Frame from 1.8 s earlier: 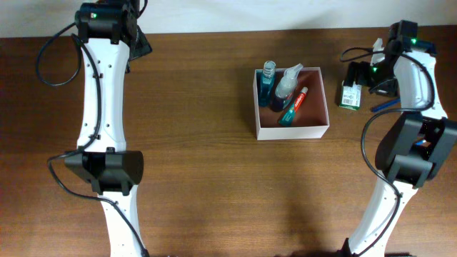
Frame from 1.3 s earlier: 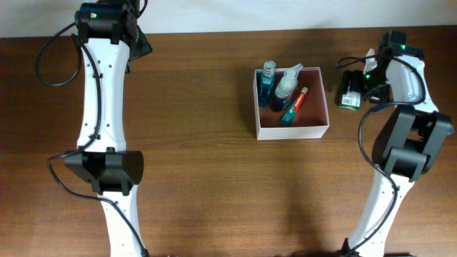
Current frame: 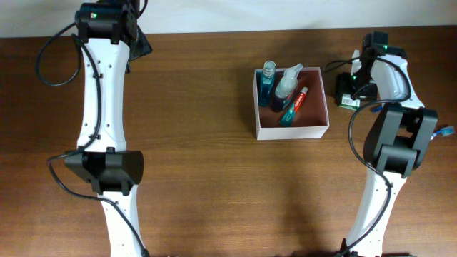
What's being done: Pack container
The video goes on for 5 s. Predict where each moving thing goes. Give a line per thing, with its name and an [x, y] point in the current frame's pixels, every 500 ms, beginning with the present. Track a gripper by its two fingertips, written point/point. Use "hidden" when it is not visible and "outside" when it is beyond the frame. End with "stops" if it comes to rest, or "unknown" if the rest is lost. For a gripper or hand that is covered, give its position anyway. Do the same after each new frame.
green and white soap box: [351, 95] [352, 96] [355, 85] [345, 75] [326, 73] [318, 79] [316, 87] [308, 111] [306, 117] stops
robot's right gripper: [336, 96]/[357, 99] [342, 97]/[352, 98] [351, 83]/[362, 85] [321, 71]/[332, 74] [315, 71]/[327, 75] [308, 78]/[320, 82] [305, 87]/[317, 91] [303, 87]/[318, 91] [345, 73]/[371, 88] [385, 98]/[412, 121] [420, 124]/[445, 150]

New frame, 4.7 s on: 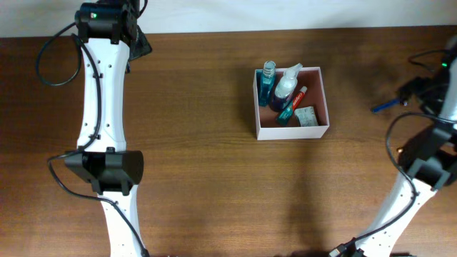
robot's right gripper: [404, 107]/[429, 132] [419, 125]/[443, 150] [411, 130]/[434, 155] [412, 131]/[432, 150] [415, 130]/[433, 150] [414, 130]/[432, 149] [415, 135]/[425, 146] [418, 143]/[419, 145] [420, 120]/[421, 122] [420, 124]/[423, 127] [412, 143]/[417, 149]

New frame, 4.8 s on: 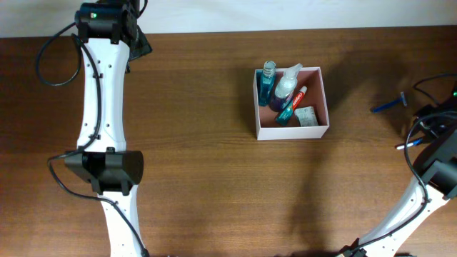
blue and white toothbrush: [426, 138] [426, 138] [426, 138] [426, 138] [426, 138] [426, 139] [421, 135] [393, 94] [337, 78] [321, 79] [314, 91]
robot's right gripper: [411, 138]/[416, 143] [417, 146]/[425, 153] [416, 136]/[425, 146] [414, 136]/[422, 146] [413, 137]/[421, 146] [417, 144]/[417, 144] [410, 142]/[410, 142] [387, 93]/[387, 93] [328, 84]/[328, 84] [317, 86]/[319, 86] [317, 88]/[326, 90]

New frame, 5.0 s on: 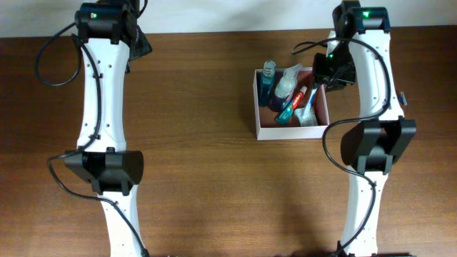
blue razor: [390, 104] [390, 104] [390, 104] [390, 104] [390, 104] [390, 104] [390, 104] [362, 95] [335, 87] [312, 81] [309, 89]
robot's right gripper: [317, 88]/[326, 90] [356, 82]/[381, 96] [370, 76]/[400, 93] [369, 88]/[398, 105] [367, 95]/[390, 115] [372, 105]/[381, 113] [378, 111]/[378, 111] [381, 89]/[381, 89] [321, 79]/[321, 79] [308, 80]/[308, 80] [314, 86]/[314, 86]

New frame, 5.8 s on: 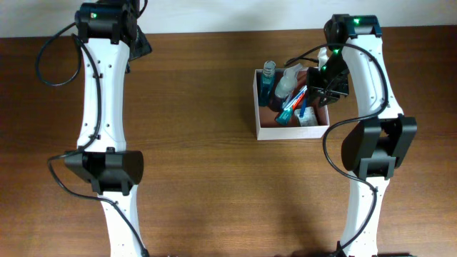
robot's right gripper: [308, 104]/[317, 106] [335, 84]/[368, 97] [366, 74]/[404, 89] [337, 52]/[363, 68] [322, 57]/[339, 72] [313, 59]/[326, 69] [317, 62]/[322, 66] [318, 67]/[319, 68] [315, 66]/[317, 68] [312, 78]/[312, 78] [313, 81]/[313, 81]

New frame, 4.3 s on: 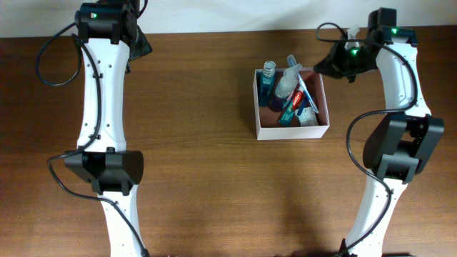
robot's right gripper: [314, 70]/[314, 70] [309, 81]/[309, 81] [311, 85]/[311, 85] [308, 90]/[308, 90] [309, 99]/[309, 99] [358, 64]/[360, 65] [371, 103]/[385, 110] [355, 142]/[396, 158] [357, 170]/[401, 182] [370, 235]/[423, 242] [387, 228]/[449, 232]

